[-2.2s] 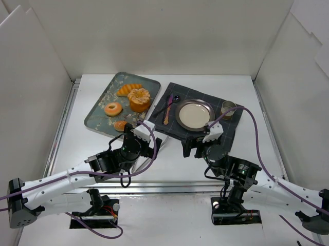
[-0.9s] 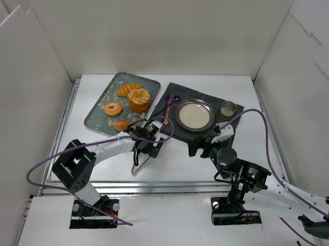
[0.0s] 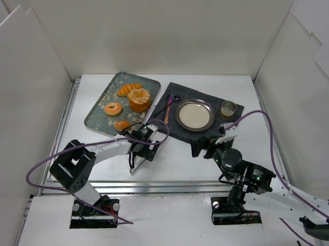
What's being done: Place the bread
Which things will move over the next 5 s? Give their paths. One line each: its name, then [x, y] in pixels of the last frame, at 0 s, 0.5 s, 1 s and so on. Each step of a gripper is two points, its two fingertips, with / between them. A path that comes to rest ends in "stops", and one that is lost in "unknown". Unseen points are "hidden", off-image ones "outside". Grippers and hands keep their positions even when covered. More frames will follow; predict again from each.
small bread roll: [121, 126] [121, 126] [121, 126] hidden hidden hidden hidden hidden hidden [163, 111] [188, 110]
metal tongs: [145, 152] [145, 150] [146, 137] [129, 129] [119, 127] hidden [118, 134] [118, 134] [123, 132] [149, 127] [170, 121]
left gripper: [139, 147]/[154, 153] [140, 144]/[152, 150] [142, 131]/[154, 137] [129, 123]/[141, 127] [115, 126]/[128, 128] [114, 129]/[127, 131] [114, 130]/[128, 132] [114, 130]/[128, 132] [120, 128]/[133, 131] [148, 120]/[159, 126] [174, 114]/[184, 122]
right gripper: [194, 154]/[206, 157] [194, 154]/[206, 157] [194, 154]/[206, 157] [194, 154]/[206, 157] [194, 155]/[206, 157] [194, 155]/[206, 157] [194, 155]/[206, 157] [194, 155]/[206, 157] [195, 155]/[207, 157] [205, 153]/[216, 158] [215, 152]/[227, 158]

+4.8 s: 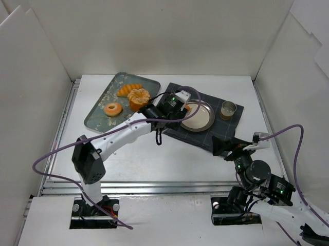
small bread roll: [185, 109] [192, 112] [195, 114] stops
metal tongs: [170, 121] hidden hidden hidden [161, 130] [148, 148] [148, 158] [149, 163] [149, 163] [149, 163] [145, 161]
left gripper: [170, 114]/[179, 121] [179, 115]/[188, 122] [182, 117]/[191, 124] [180, 116]/[192, 125] [166, 121]/[178, 129] [145, 138]/[160, 145] [141, 146]/[155, 152] [138, 151]/[152, 156] [138, 153]/[149, 156] [137, 151]/[145, 154] [140, 146]/[147, 149]

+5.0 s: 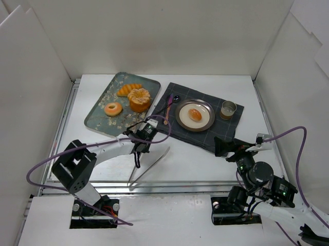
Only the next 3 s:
left gripper: [140, 146]/[147, 149] [140, 143]/[147, 146] [140, 140]/[148, 143] [140, 134]/[151, 138] [129, 116]/[155, 128] [118, 120]/[149, 136] [114, 126]/[146, 142]
right gripper: [217, 154]/[228, 160] [216, 153]/[227, 160] [215, 153]/[227, 159] [215, 153]/[227, 159] [211, 154]/[222, 159] [202, 154]/[214, 158] [197, 155]/[209, 158]

